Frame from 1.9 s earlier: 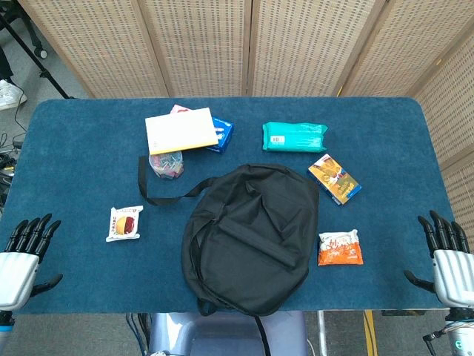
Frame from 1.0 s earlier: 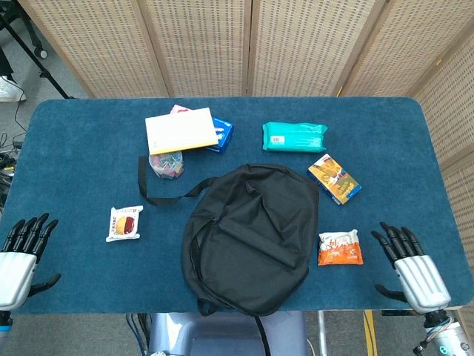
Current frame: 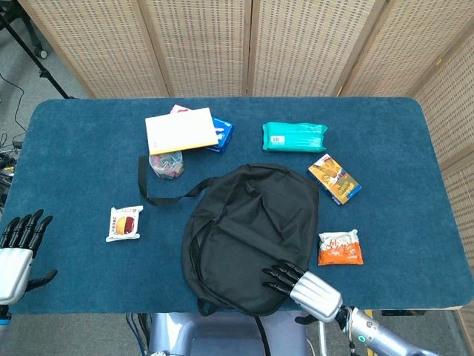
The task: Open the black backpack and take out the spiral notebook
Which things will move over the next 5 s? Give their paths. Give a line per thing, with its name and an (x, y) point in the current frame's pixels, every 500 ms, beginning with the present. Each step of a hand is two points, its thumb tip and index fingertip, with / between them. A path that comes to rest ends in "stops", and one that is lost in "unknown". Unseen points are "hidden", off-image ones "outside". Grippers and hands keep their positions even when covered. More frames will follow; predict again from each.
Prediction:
black backpack: (250, 238) (250, 238) (250, 237) (250, 236) (250, 235) (249, 235) (250, 233) (251, 233) (252, 231) (255, 229) (259, 227)
brown spiral notebook: hidden hidden hidden (256, 253) (256, 252) (256, 252) (257, 251) (257, 250) (259, 248) (261, 244) (258, 236)
left robot hand: (56, 271)/(52, 217) (57, 271)/(53, 216) (57, 271)/(54, 216) (59, 270)/(56, 216) (85, 265)/(91, 218) (143, 268)/(156, 239) (188, 269)/(203, 242) (219, 270)/(234, 244) (236, 268)/(254, 248) (244, 261)/(263, 247) (243, 249)/(257, 240)
right robot hand: (295, 320)/(263, 284) (278, 315)/(250, 286) (270, 295)/(252, 277) (263, 277)/(252, 261) (281, 235)/(271, 217) (292, 217)/(285, 196) (300, 212)/(293, 190) (306, 208)/(298, 188) (310, 206)/(302, 185) (315, 202)/(307, 183) (320, 200)/(313, 181)

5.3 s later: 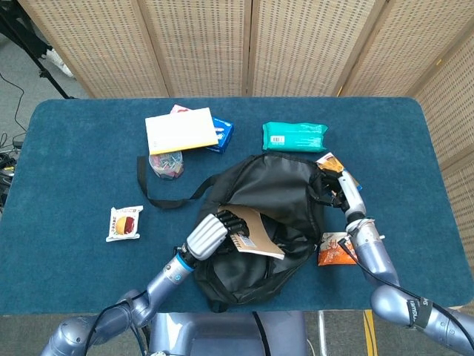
black backpack: (261, 226) (263, 223) (256, 214) (254, 212) (254, 213) (255, 215) stops
brown spiral notebook: (251, 231) (244, 225) (230, 211) (220, 201) (214, 196) (182, 174) (127, 171) (102, 175) (101, 167) stops
left robot hand: (235, 243)/(247, 234) (224, 234)/(238, 221) (205, 221)/(210, 193) (202, 195)/(193, 192) (194, 189)/(185, 187) (164, 169)/(156, 173) (111, 166)/(102, 165) (92, 175)/(68, 148) (87, 175)/(50, 128) (75, 197)/(43, 147) (64, 241)/(45, 186)
right robot hand: (325, 199)/(319, 179) (330, 198)/(333, 178) (327, 213)/(327, 194) (321, 216)/(317, 198) (321, 217)/(317, 199) (321, 217)/(317, 199) (317, 221)/(313, 204) (313, 225)/(309, 208) (310, 236)/(305, 209) (340, 249)/(328, 222) (382, 259)/(375, 214)

